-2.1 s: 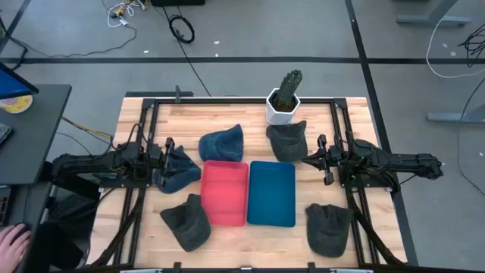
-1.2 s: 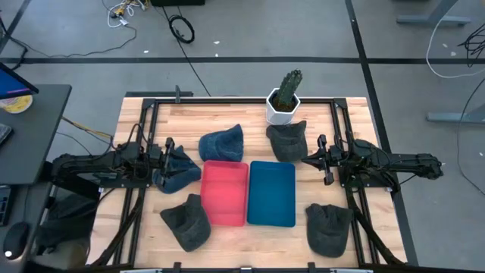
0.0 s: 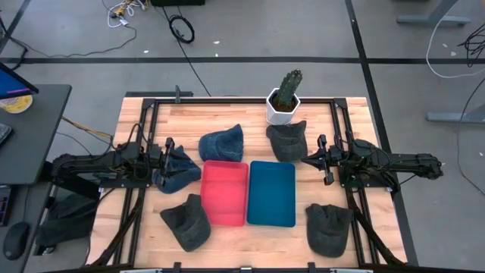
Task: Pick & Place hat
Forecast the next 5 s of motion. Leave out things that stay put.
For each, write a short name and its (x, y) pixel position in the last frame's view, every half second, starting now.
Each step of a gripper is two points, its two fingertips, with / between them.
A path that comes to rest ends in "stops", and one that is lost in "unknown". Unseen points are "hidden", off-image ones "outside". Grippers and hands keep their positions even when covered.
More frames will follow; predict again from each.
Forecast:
robot's right gripper: (303, 161)/(303, 159) (303, 161)/(303, 159) (303, 161)/(303, 159) (303, 161)/(303, 159) (303, 161)/(303, 159) (308, 155)/(308, 154) (359, 157)/(358, 156) (407, 133)/(406, 131) (363, 118)/(362, 117) (342, 149)/(342, 148) (343, 201)/(343, 200)

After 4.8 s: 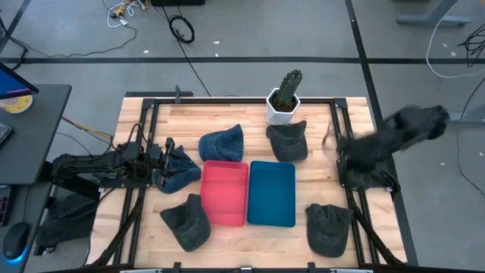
dark gray cap: (328, 230) (328, 230) (328, 230) (328, 230) (328, 230) (329, 230) (330, 230) (309, 214) (284, 194) (273, 195) (270, 199)
robot's right gripper: (341, 182)/(341, 181) (349, 224)/(349, 223) (351, 234)/(351, 233) (343, 234)/(343, 232) (336, 242)/(337, 229) (332, 242)/(333, 231) (337, 239)/(337, 239) (321, 224)/(321, 224) (293, 198)/(293, 198) (281, 197)/(281, 197) (278, 203)/(277, 199)

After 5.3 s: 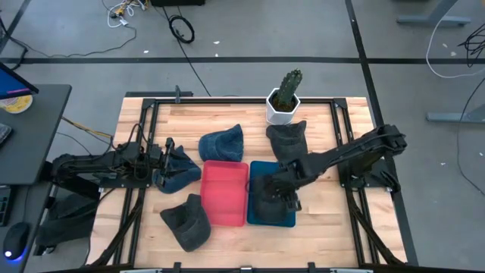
dark gray cap: (287, 141) (287, 141) (287, 141) (287, 141) (287, 141) (286, 141) (291, 142) (289, 154) (280, 172) (273, 187) (273, 188)
robot's right gripper: (281, 198)/(279, 187) (284, 167)/(284, 155) (288, 143)/(290, 134) (290, 136)/(292, 128) (289, 142)/(291, 134) (288, 142)/(289, 136) (291, 144)/(291, 143) (302, 136)/(302, 136) (296, 161)/(296, 161) (279, 187)/(279, 187) (271, 188)/(271, 188)

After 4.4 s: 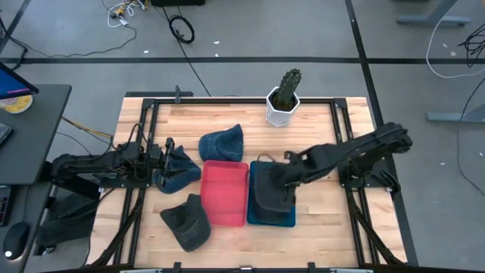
robot's right gripper: (279, 184)/(279, 184) (274, 187)/(274, 187) (266, 188)/(266, 188) (270, 188)/(271, 186) (270, 189)/(271, 182) (269, 184)/(269, 175) (270, 160)/(270, 151) (288, 144)/(288, 143) (310, 146)/(310, 146) (312, 150)/(312, 150) (307, 154)/(307, 154)

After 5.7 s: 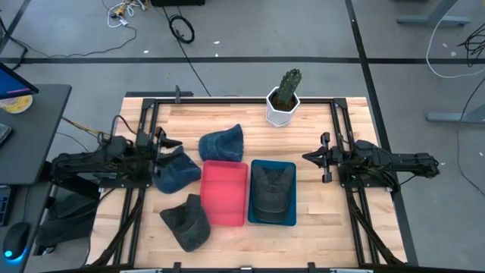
dark gray cap: (186, 222) (186, 222) (186, 222) (186, 222) (186, 222) (186, 222) (186, 222) (188, 223) (190, 228) (193, 231) (208, 222)
robot's left gripper: (181, 143)/(180, 153) (175, 145)/(171, 156) (183, 174)/(182, 184) (175, 190)/(179, 198) (178, 210)/(182, 219) (182, 210)/(187, 219) (184, 216)/(190, 225) (182, 221)/(188, 230) (189, 231)/(191, 235) (192, 246)/(192, 246) (210, 215)/(210, 215)

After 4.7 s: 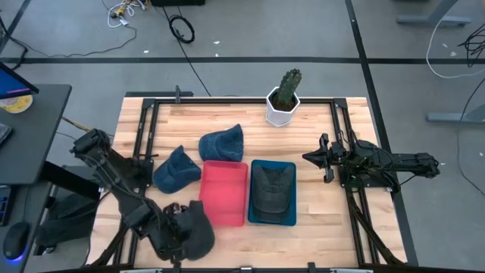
dark gray cap: (193, 231) (218, 217) (242, 204) (267, 190) (267, 192) (267, 194) (269, 193) (274, 194) stops
robot's left gripper: (191, 238)/(191, 238) (224, 202)/(224, 202) (250, 186)/(250, 187) (262, 195)/(262, 195) (268, 201)/(268, 202) (268, 199)/(268, 200) (265, 195)/(264, 197) (267, 188)/(266, 199) (251, 189)/(249, 200) (213, 175)/(215, 185) (179, 152)/(183, 161)

